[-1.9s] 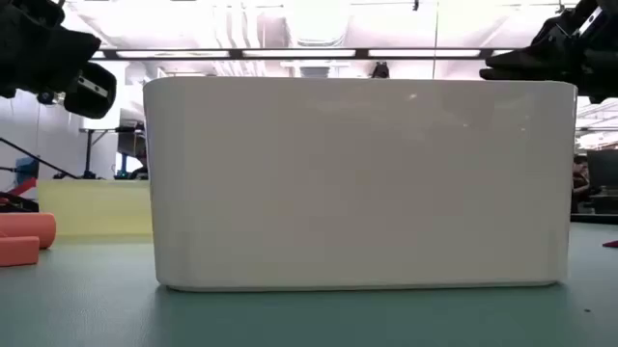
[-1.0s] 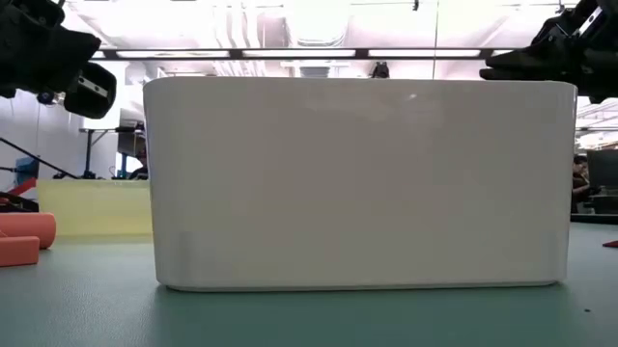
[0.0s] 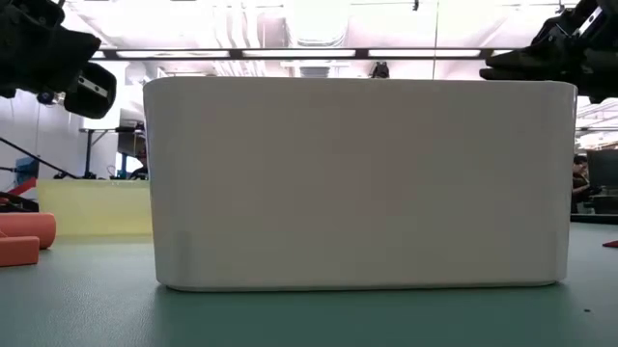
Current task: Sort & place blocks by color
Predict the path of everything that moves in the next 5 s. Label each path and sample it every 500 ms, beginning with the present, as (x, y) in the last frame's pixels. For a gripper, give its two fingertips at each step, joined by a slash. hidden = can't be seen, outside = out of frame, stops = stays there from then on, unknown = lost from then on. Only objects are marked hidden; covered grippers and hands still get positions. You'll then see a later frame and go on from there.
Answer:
robot's left gripper: (92, 56)/(91, 56) (92, 56)/(91, 55) (95, 39)/(95, 39) outside outside outside outside outside outside outside outside
robot's right gripper: (468, 86)/(465, 93) (464, 40)/(462, 47) (468, 21)/(466, 29) outside/(472, 2) outside/(472, 1) (411, 4)/(413, 9) (358, 23)/(361, 27) (297, 58)/(299, 61) (288, 135)/(289, 136) (279, 191)/(280, 192) (274, 196)/(276, 196)

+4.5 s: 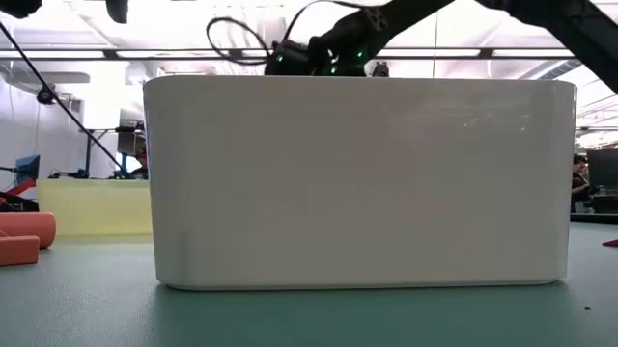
robot's right gripper: (279, 191)/(280, 192) (274, 196)/(276, 196) (273, 199)/(278, 198) (283, 220)/(291, 218) (282, 227)/(287, 226) (273, 196)/(279, 198) (317, 133)/(328, 138) (385, 134)/(395, 135) (415, 168)/(427, 170) (415, 183)/(426, 184) (417, 204)/(429, 204)

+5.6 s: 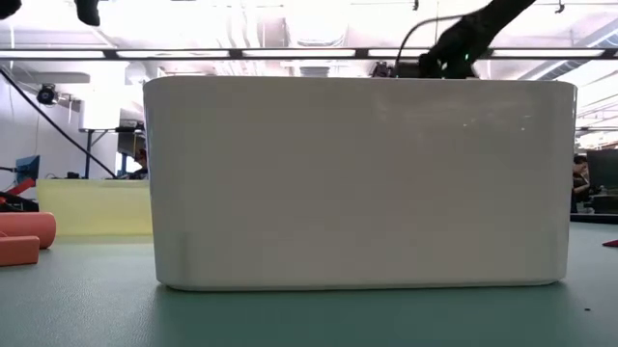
red cylinder block: (21, 231) (21, 231) (21, 231) (21, 231) (21, 231) (21, 231) (20, 231) (15, 231) (19, 168) (73, 58) (143, 56)
robot's left gripper: outside outside (193, 20)/(193, 20) (77, 81)/(78, 81) (31, 183)/(43, 179) (22, 210)/(45, 204) (23, 230)/(44, 229) (21, 236)/(37, 237) (28, 213)/(41, 210) (114, 55)/(128, 37) (160, 64)/(164, 54)
robot's right gripper: (405, 178)/(423, 180) (383, 97)/(397, 105) (386, 88)/(397, 95) (386, 86)/(396, 93) (385, 84)/(395, 92) (385, 84)/(395, 92) (385, 84)/(395, 92) (385, 84)/(395, 92) (385, 84)/(395, 92) (385, 84)/(395, 92) (386, 73)/(396, 83)

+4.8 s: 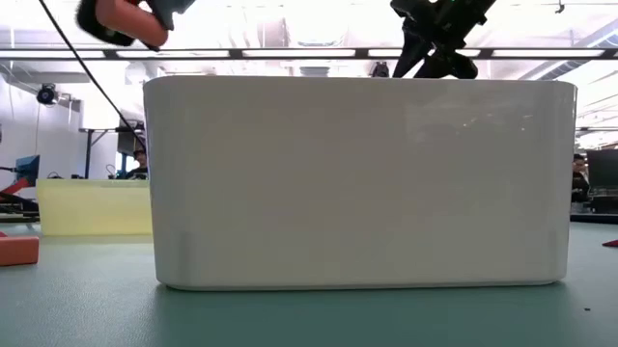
red cylinder block: (131, 21) (159, 109) hidden hidden hidden hidden hidden hidden hidden hidden hidden
robot's left gripper: (155, 47)/(166, 33) (174, 118)/(168, 115) (186, 165)/(181, 165) (177, 196)/(172, 198) (176, 202)/(169, 206) (173, 177)/(170, 182) (186, 105)/(196, 98) (234, 15)/outside (259, 37)/(264, 15) (265, 19)/outside (266, 16)/outside
robot's right gripper: (384, 81)/(394, 91) (398, 46)/(407, 59) (398, 40)/(407, 54) (390, 58)/(401, 72) (389, 60)/(400, 73) (392, 47)/(403, 64) (466, 45)/(481, 62) outside outside outside outside

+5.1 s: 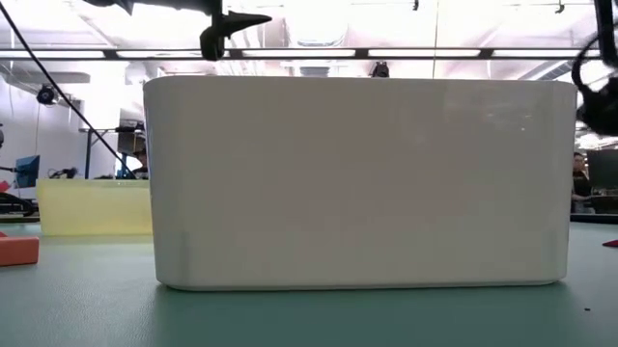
tan wooden block: hidden hidden (437, 34) (355, 62) hidden hidden hidden hidden hidden hidden hidden
robot's left gripper: (266, 14)/outside outside outside outside outside outside outside outside outside (101, 34)/(117, 11) (0, 59)/(13, 34)
robot's right gripper: outside (589, 63)/(593, 68) (409, 35)/(410, 41) (343, 68)/(343, 73) (334, 144)/(335, 149) (344, 207)/(344, 208) (351, 210)/(348, 212) (332, 77)/(330, 84) (351, 29)/(352, 32) (360, 35)/(362, 38) (364, 47)/(366, 49)

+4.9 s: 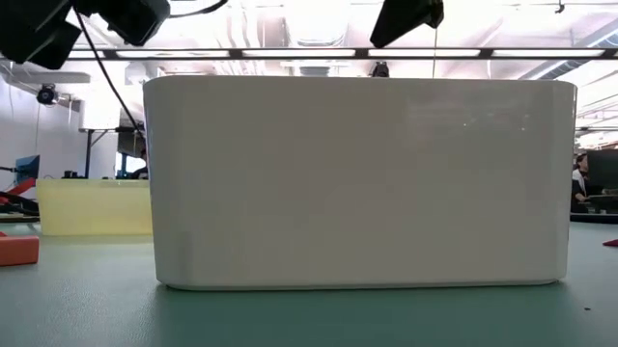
red triangular block: (2, 235) (2, 235) (2, 235) (2, 235) hidden hidden (108, 88) (164, 29) hidden hidden hidden
robot's left gripper: (8, 52)/(21, 25) outside (11, 185)/(12, 174) (3, 223)/outside outside outside (87, 133)/(92, 121) (168, 25)/(172, 6) (171, 105)/(178, 97) (159, 177)/(156, 176) (169, 198)/(165, 198)
robot's right gripper: (365, 47)/(367, 50) (363, 46)/(365, 49) (363, 46)/(365, 49) (363, 46)/(365, 49) (363, 46)/(365, 49) (363, 46)/(365, 49) (365, 20)/(367, 24) outside stops

